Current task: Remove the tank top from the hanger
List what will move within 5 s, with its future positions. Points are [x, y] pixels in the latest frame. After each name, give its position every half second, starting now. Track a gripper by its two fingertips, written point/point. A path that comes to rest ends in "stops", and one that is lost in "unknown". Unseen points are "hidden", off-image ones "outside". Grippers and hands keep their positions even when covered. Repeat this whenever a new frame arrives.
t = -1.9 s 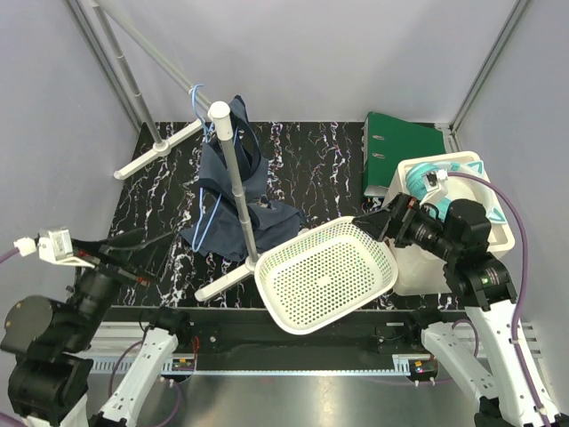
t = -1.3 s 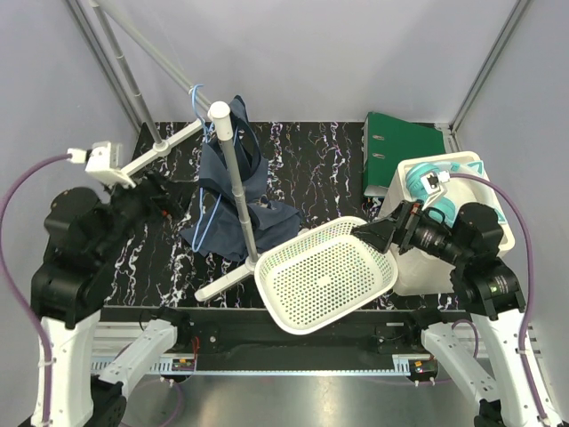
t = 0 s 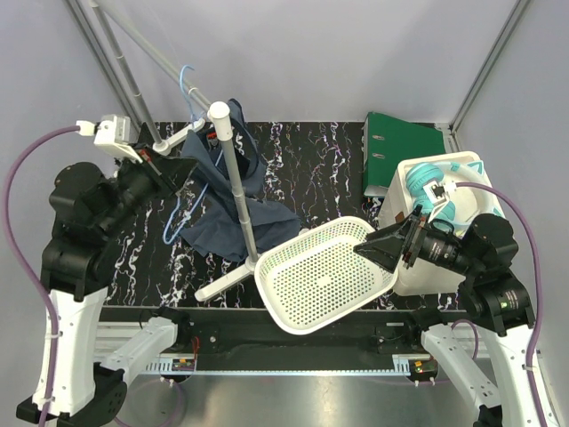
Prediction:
navy blue tank top: [234, 191] [205, 199] [207, 215] [226, 220] [242, 205] [248, 201] stops
light blue wire hanger: [196, 162] [151, 178] [166, 183] [214, 178] [247, 170] [250, 166] [248, 166] [247, 168] stops
robot's left gripper: [194, 158]/[194, 158] [145, 162]/[145, 162] [169, 195]/[169, 195] [221, 167]/[221, 167] [249, 160]/[249, 160] [248, 160]/[248, 160] [245, 162]/[245, 162] [244, 165]/[244, 165] [243, 169]/[243, 169] [240, 166]/[240, 166] [239, 165]/[239, 165]
robot's right gripper: [355, 245]/[366, 235] [351, 238]/[363, 230] [338, 201]/[353, 199] [330, 160]/[348, 156] [287, 163]/[306, 154] [288, 159]/[307, 154] [294, 160]/[302, 159] [300, 157]/[300, 157] [319, 143]/[319, 143] [307, 172]/[320, 170] [291, 173]/[304, 169]

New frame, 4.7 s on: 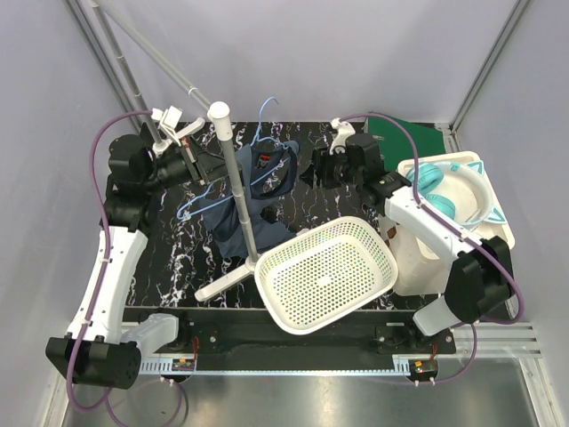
navy blue tank top: [248, 199] [249, 198] [249, 197] [251, 198] [248, 209] [249, 212] [249, 212] [249, 212] [248, 210] [248, 219] [249, 220]
light blue wire hanger: [244, 167] [243, 167] [242, 167] [241, 168] [245, 168] [250, 173] [250, 173] [248, 172] [263, 165] [277, 165] [283, 164]
robot's left gripper: [240, 164]/[240, 164] [238, 165]/[238, 165] [237, 164]/[237, 164] [236, 167]/[236, 167] [239, 163]/[239, 163] [246, 170]/[246, 170] [246, 171]/[246, 171] [240, 167]/[242, 166] [187, 172]/[208, 165] [177, 180]/[198, 171] [205, 184]/[224, 182]
robot's right gripper: [301, 177]/[315, 174] [293, 167]/[301, 165] [304, 146]/[304, 146] [309, 145]/[309, 145] [309, 161]/[331, 160] [270, 144]/[288, 136] [260, 141]/[273, 135] [260, 136]/[260, 136] [263, 128]/[263, 128] [259, 137]/[259, 137] [275, 129]/[275, 129]

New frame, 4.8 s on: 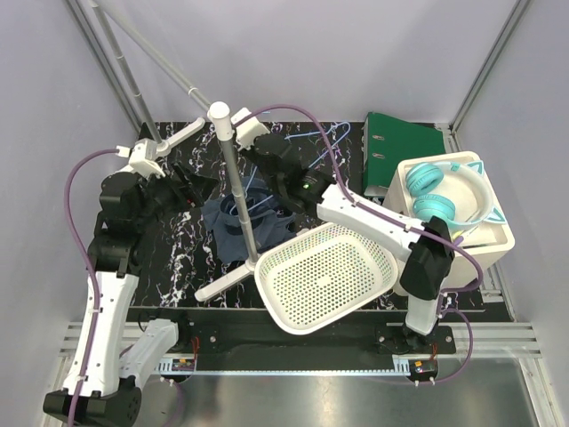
light blue wire hanger: [284, 163] [279, 165] [257, 184] [221, 184] [147, 144] [129, 101] [136, 78] [150, 85] [148, 85] [145, 78] [145, 76]
robot's left gripper: [197, 184]/[216, 180] [219, 187]/[236, 186] [227, 191]/[239, 191] [223, 189]/[223, 189] [152, 158]/[152, 158] [120, 108]/[120, 108] [124, 77]/[124, 77] [139, 95]/[139, 95] [136, 98]/[140, 93] [109, 120]/[132, 105] [156, 145]/[180, 139]
robot's right gripper: [266, 136]/[266, 136] [276, 126]/[276, 126] [252, 148]/[252, 148] [237, 159]/[256, 147] [279, 143]/[311, 134] [287, 162]/[317, 151] [284, 169]/[313, 156] [274, 168]/[302, 155] [255, 174]/[280, 162] [243, 191]/[264, 178] [246, 222]/[263, 208]

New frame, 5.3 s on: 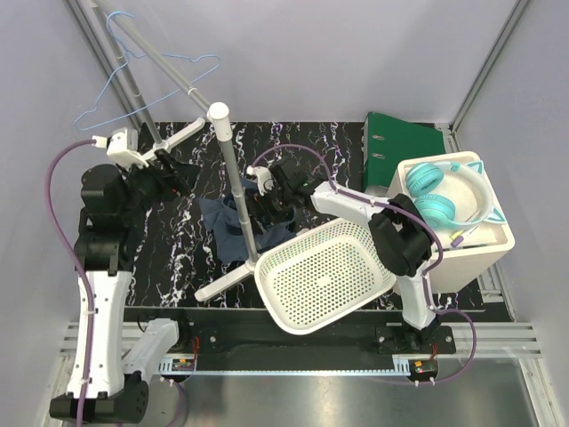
navy blue tank top: [248, 220] [248, 220] [253, 213] [260, 202] [303, 186] [346, 180] [348, 205] [332, 233] [320, 254] [316, 259] [316, 258]
robot's left gripper: [175, 171]/[198, 166] [183, 203]/[205, 198] [187, 218]/[208, 212] [190, 223]/[211, 218] [195, 223]/[214, 219] [199, 224]/[218, 220] [203, 225]/[220, 222] [209, 231]/[225, 228] [213, 234]/[228, 231] stops
robot's right gripper: [250, 234]/[266, 221] [245, 235]/[265, 220] [261, 218]/[261, 218] [280, 177]/[280, 177] [328, 169]/[328, 169] [364, 162]/[364, 162] [369, 167]/[369, 167] [344, 203]/[344, 203] [319, 236]/[319, 236] [314, 262]/[319, 261] [313, 261]/[337, 256]

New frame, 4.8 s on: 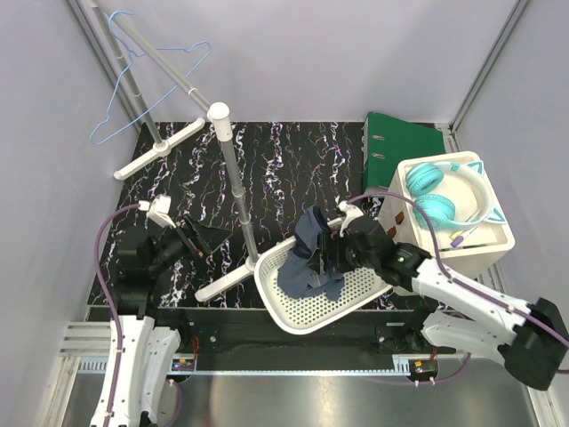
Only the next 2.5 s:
navy blue tank top: [316, 258] [318, 258] [318, 264] stops
robot's left gripper: [216, 234]/[230, 230] [219, 236]/[232, 232] [220, 236]/[232, 233] [220, 237]/[232, 234] [220, 237]/[232, 234] [225, 244]/[237, 241]
robot's right gripper: [308, 265]/[332, 260] [306, 236]/[333, 230] [323, 244]/[323, 244] [328, 280]/[328, 280] [319, 271]/[343, 266] [328, 252]/[349, 246]

